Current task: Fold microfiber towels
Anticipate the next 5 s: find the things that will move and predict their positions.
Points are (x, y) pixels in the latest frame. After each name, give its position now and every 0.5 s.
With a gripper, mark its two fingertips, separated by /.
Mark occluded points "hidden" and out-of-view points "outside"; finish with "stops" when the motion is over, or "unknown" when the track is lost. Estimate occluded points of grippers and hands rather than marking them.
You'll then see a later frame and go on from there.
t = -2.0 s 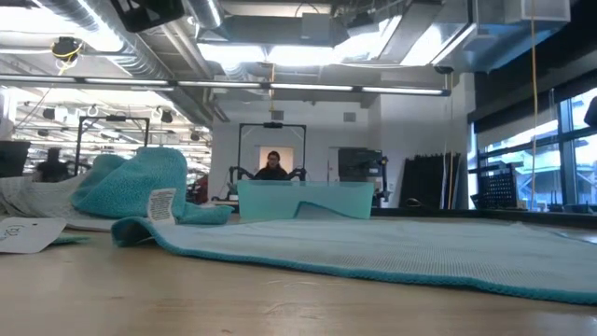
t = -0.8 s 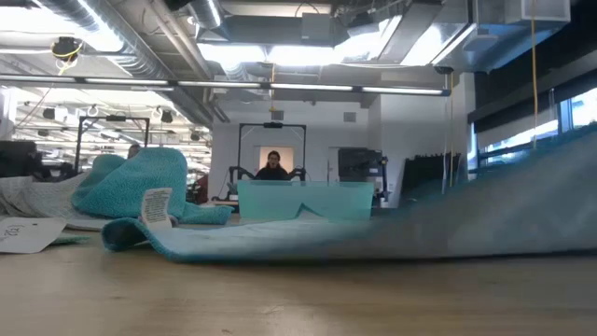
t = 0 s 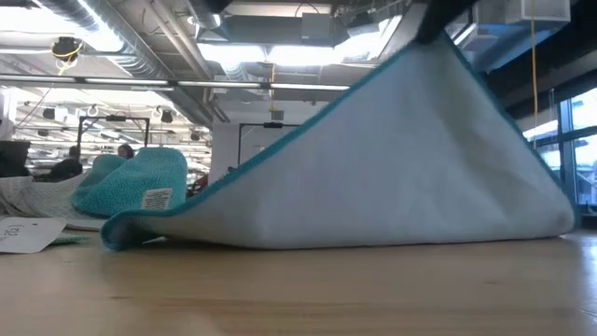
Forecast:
light microfiber towel with teal trim: (387, 177) (373, 163) (385, 167) (396, 171) (401, 173) (401, 173) (401, 173) (402, 173) (402, 173) (401, 167) (401, 159)
robot's left gripper: outside (232, 32)/(222, 11) (222, 83)/(213, 67) (203, 164)/(198, 154) (217, 168)/(214, 162) (232, 218)/(228, 217) (235, 216)/(232, 216) (227, 253)/(226, 263) (223, 251)/(220, 257) (195, 190)/(195, 190) (228, 55)/(228, 55)
robot's right gripper: (420, 41)/(419, 41) (412, 12)/(412, 12) (419, 19)/(419, 20) (409, 16)/(409, 17) (409, 16)/(409, 17) (410, 17)/(410, 17) (410, 16)/(410, 17) (410, 16)/(410, 17) (411, 16)/(411, 17) outside outside

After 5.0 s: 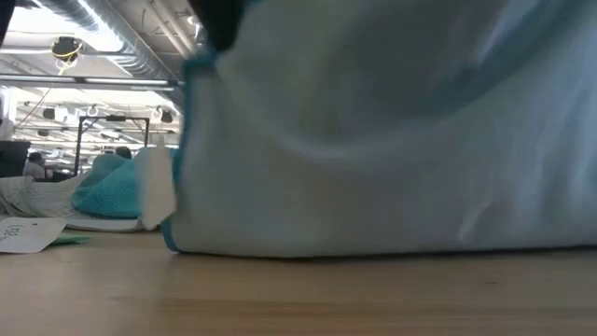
light microfiber towel with teal trim: (401, 159) (415, 188) (424, 214) (424, 219) (423, 221) (419, 224) (415, 233) stops
robot's left gripper: (228, 55)/(228, 55) (286, 135)/(286, 135) (280, 185)/(280, 185) (307, 182)/(307, 182) (307, 183)/(307, 183) (290, 194)/(290, 195) (283, 195)/(283, 197) (265, 153)/(263, 149) (197, 88)/(191, 82) (205, 73)/(183, 65) (243, 180)/(202, 186)
robot's right gripper: outside (581, 52)/(580, 53) (571, 137)/(570, 137) (555, 165)/(555, 165) (545, 175)/(545, 175) (544, 173)/(543, 170) (546, 175)/(546, 168) (531, 102)/(528, 116) outside outside outside

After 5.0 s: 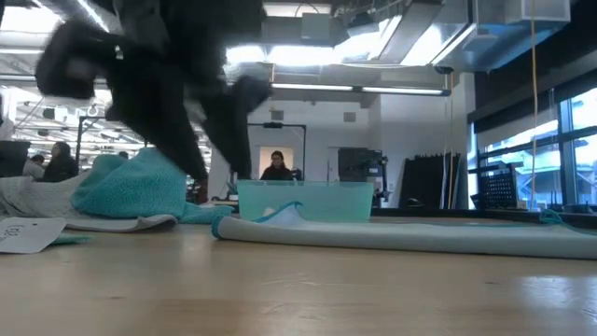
light microfiber towel with teal trim: (415, 233) (415, 233) (414, 233) (415, 233) (415, 233) (416, 233) (407, 220) (401, 200) (401, 182) stops
robot's left gripper: (243, 180)/(202, 186) (250, 216)/(218, 228) (234, 223)/(195, 231) (229, 240)/(189, 251) (241, 238)/(211, 248) (226, 244)/(222, 245) (234, 207)/(234, 207) (328, 76)/(328, 76) (329, 69)/(329, 69) (329, 67)/(329, 67) (327, 64)/(327, 64)
robot's right gripper: outside outside outside outside outside outside outside outside/(467, 18) (358, 6)/(361, 50) (342, 56)/(346, 96) (328, 72)/(335, 95)

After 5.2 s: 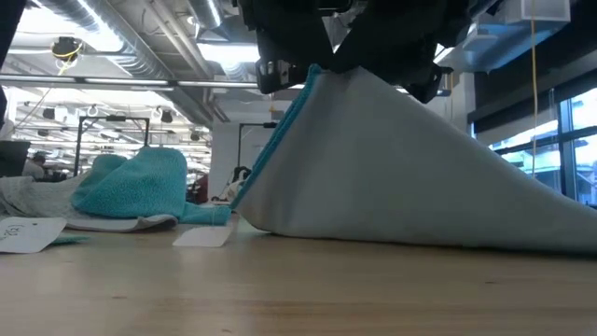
light microfiber towel with teal trim: (401, 183) (401, 183) (410, 177) (428, 173) (485, 190) (543, 216) (546, 209) (546, 197) (522, 173) (524, 160) (541, 163)
robot's left gripper: (328, 65)/(328, 64) (330, 66)/(330, 66) (332, 57)/(333, 50) (327, 71)/(328, 68) (319, 72)/(319, 70) (334, 39)/(334, 37) outside (471, 39)/outside (481, 59)/(511, 22) outside outside
robot's right gripper: (329, 73)/(334, 91) (333, 82)/(333, 84) (335, 79)/(336, 81) (364, 44)/(365, 46) (529, 107)/(530, 108) outside (581, 123)/(582, 124) (554, 97)/(555, 98) outside outside outside

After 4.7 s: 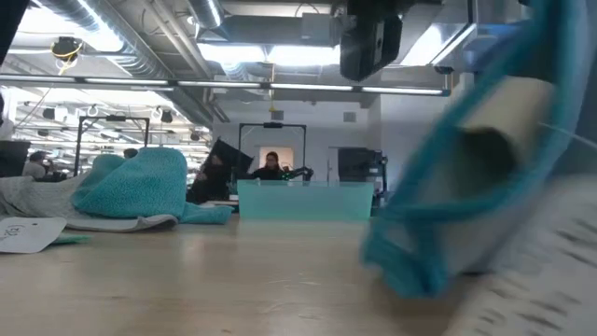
light microfiber towel with teal trim: (541, 163) (541, 163) (541, 163) (541, 163) (541, 163) (521, 153) (502, 142) (490, 135) (491, 136) (495, 138) (501, 141)
robot's left gripper: outside outside outside (479, 4)/outside outside (471, 44)/outside (450, 56)/outside (402, 84)/(429, 32) (359, 87)/(379, 29) (362, 80)/(377, 45) (356, 41)/(356, 41)

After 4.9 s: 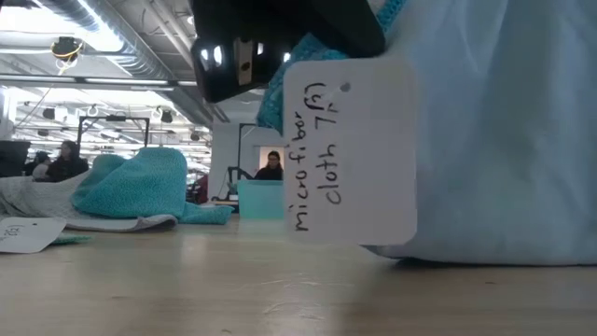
light microfiber towel with teal trim: (499, 140) (511, 146) (518, 152) (518, 159) (521, 173) (524, 187) (527, 201) (527, 211) (527, 222) (527, 229) (527, 229)
robot's left gripper: (360, 53)/(360, 53) (361, 4)/(361, 4) (412, 45)/(412, 45) (426, 53)/(426, 53) (468, 72)/(468, 72) (478, 105)/(478, 105) (478, 109)/(480, 107) (440, 130)/(444, 128) (364, 137)/(368, 113) (434, 90)/(440, 64) (517, 99)/(530, 70)

